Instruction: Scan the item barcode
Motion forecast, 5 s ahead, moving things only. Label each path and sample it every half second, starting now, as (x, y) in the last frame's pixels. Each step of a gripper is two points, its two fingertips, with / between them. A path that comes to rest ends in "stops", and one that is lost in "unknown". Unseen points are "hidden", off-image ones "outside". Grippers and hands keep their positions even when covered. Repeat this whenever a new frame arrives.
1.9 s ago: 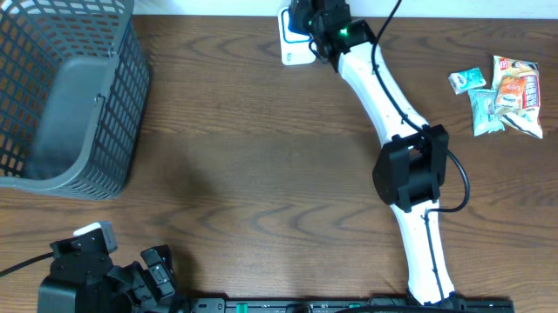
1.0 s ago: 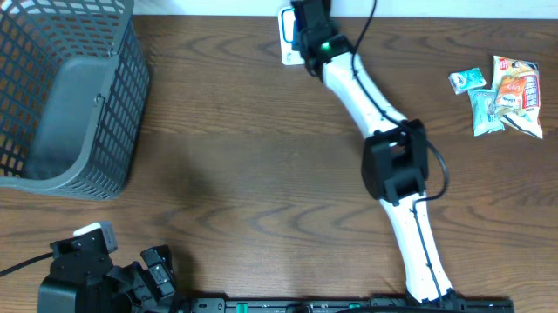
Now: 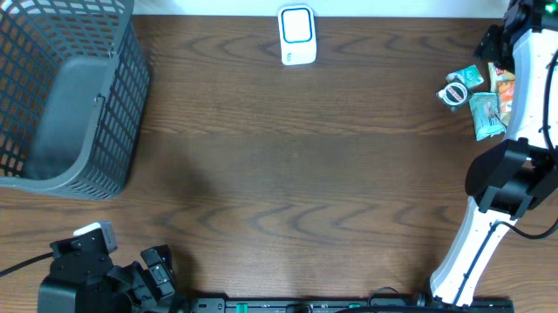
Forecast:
robot's right gripper: (492, 55)/(534, 76) (485, 58)/(529, 86) (434, 88)/(488, 109) (409, 172)/(465, 181) (398, 202)/(450, 209) (397, 202)/(449, 209) (406, 202)/(458, 212) (438, 212)/(491, 227) (414, 193)/(460, 200) (389, 185)/(431, 180) (385, 181)/(428, 173)

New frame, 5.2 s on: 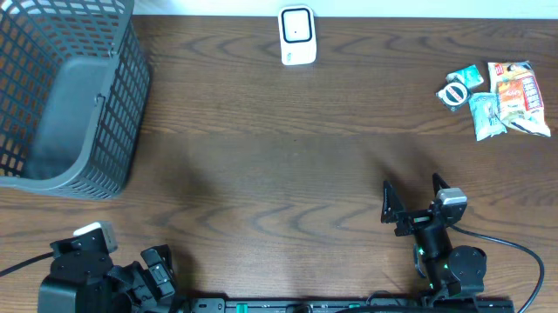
robot's left gripper: (112, 269)/(165, 250) (112, 269)/(165, 250) (112, 269)/(165, 250) (112, 269)/(165, 250) (112, 269)/(165, 250) (112, 269)/(165, 250) (112, 269)/(165, 250) (111, 271)/(164, 253) (112, 231)/(164, 218) (144, 187)/(193, 188) (139, 180)/(188, 180)

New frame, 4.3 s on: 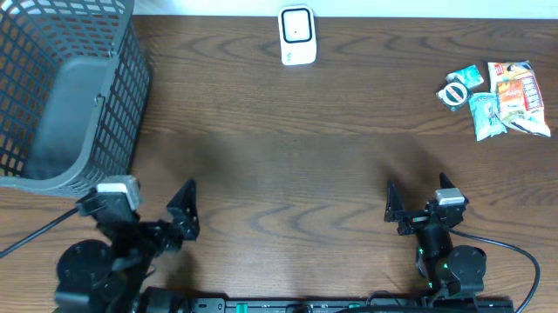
robot's left gripper: (139, 179)/(191, 180) (138, 188)/(187, 187) (140, 170)/(189, 172) (142, 166)/(190, 169) (143, 165)/(191, 168) (146, 177)/(192, 177) (141, 178)/(188, 177) stops

